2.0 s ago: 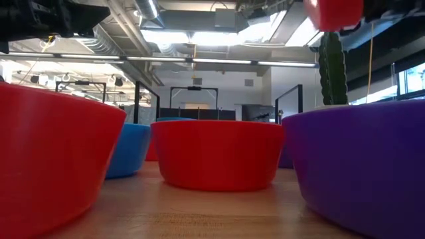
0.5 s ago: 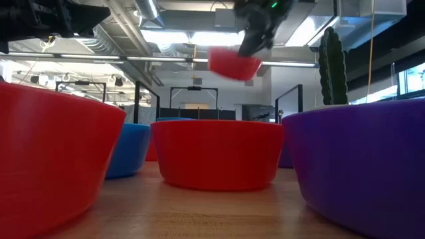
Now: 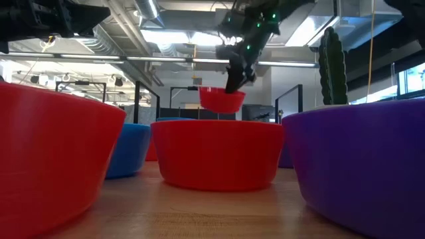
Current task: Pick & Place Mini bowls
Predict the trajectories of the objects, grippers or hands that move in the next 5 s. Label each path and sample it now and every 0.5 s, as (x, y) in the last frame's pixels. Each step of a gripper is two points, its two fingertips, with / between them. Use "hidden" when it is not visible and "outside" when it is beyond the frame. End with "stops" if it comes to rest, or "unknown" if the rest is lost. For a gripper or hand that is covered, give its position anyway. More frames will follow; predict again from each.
red mini bowl: (221, 100) (222, 119) (222, 125) stops
robot's right gripper: (224, 90)/(224, 90) (224, 111)/(224, 111) (224, 114)/(225, 114) (222, 106)/(224, 106) outside outside (302, 2)/(302, 3) (297, 11)/(296, 11) (276, 34)/(276, 34) (251, 73)/(251, 73) (268, 96)/(266, 100)

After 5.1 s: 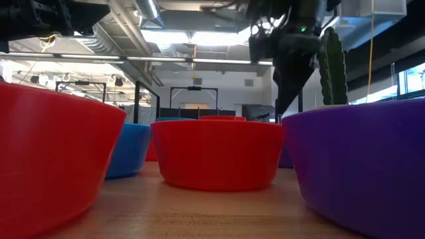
purple mini bowl: (288, 150) (288, 150) (288, 150) (288, 150) (267, 117) (269, 69) (306, 24) (329, 20) (311, 22) (269, 27) (250, 56)
robot's right gripper: (266, 100)/(267, 105) (270, 120)/(272, 121) (273, 141)/(273, 139) (272, 145)/(272, 145) (256, 131)/(256, 131) (246, 50)/(246, 51) (286, 15)/(286, 15) (305, 18)/(305, 18) (297, 30)/(297, 30) (265, 23)/(265, 23) (258, 49)/(258, 49)

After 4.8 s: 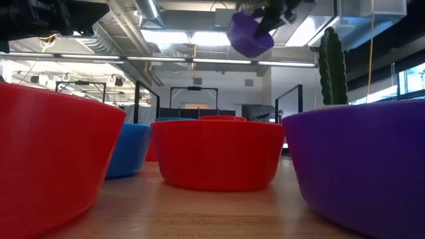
purple mini bowl: (250, 35) (251, 80) (249, 110) (251, 115) (254, 120) (255, 124) (254, 130) (254, 131) hidden hidden hidden
robot's right gripper: (256, 30)/(256, 30) (258, 73)/(258, 73) (252, 103)/(252, 103) (252, 108)/(252, 108) (253, 109)/(253, 109) (253, 115)/(253, 115) (252, 123)/(252, 123) (253, 122)/(254, 121) (244, 106)/(245, 105) outside outside

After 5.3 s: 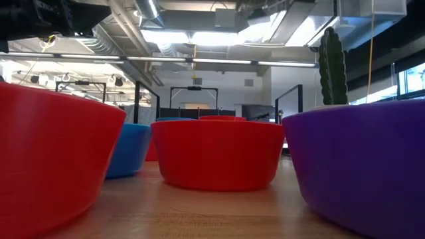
robot's left gripper: (109, 12)/(109, 11) (110, 12)/(109, 12) (110, 12)/(110, 12) (110, 12)/(110, 12) (111, 16)/(111, 15) (111, 16)/(111, 16) (108, 7)/(108, 7) (108, 66)/(108, 66) (63, 94)/(56, 89) (39, 119)/(14, 112) (44, 134)/(19, 130)
robot's right gripper: outside outside outside (334, 5)/(334, 5) (334, 6)/(334, 6) (333, 7)/(333, 7) (333, 7)/(333, 8) (333, 7)/(333, 7) (333, 8)/(333, 9) stops

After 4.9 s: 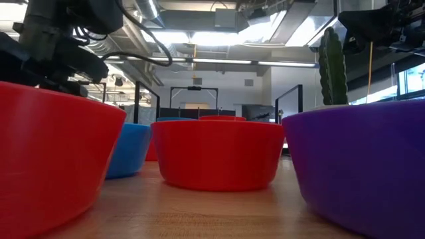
blue mini bowl: hidden hidden (59, 93) (103, 29) (117, 29) (114, 31) (137, 13) (154, 41) (168, 80) (177, 105) (178, 108)
robot's left gripper: (40, 131)/(13, 126) (36, 143)/(26, 143) (66, 92)/(65, 92) (112, 47)/(112, 47) (117, 43)/(117, 43) (114, 47)/(113, 47) (126, 26)/(126, 26) (167, 37)/(167, 37) (167, 87)/(167, 87) (170, 102)/(170, 102) (170, 107)/(170, 107)

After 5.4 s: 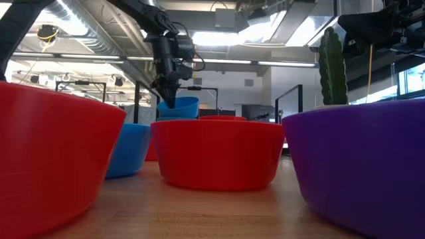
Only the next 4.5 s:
blue mini bowl: (179, 110) (178, 119) (178, 119) (179, 121) stops
robot's left gripper: (171, 107)/(171, 107) (172, 107)/(174, 107) (178, 95)/(180, 95) (179, 104)/(179, 104) (175, 111)/(175, 111) (187, 89)/(187, 89) (147, 5)/(147, 5) (103, 5)/(103, 5) outside (86, 17)/(86, 17)

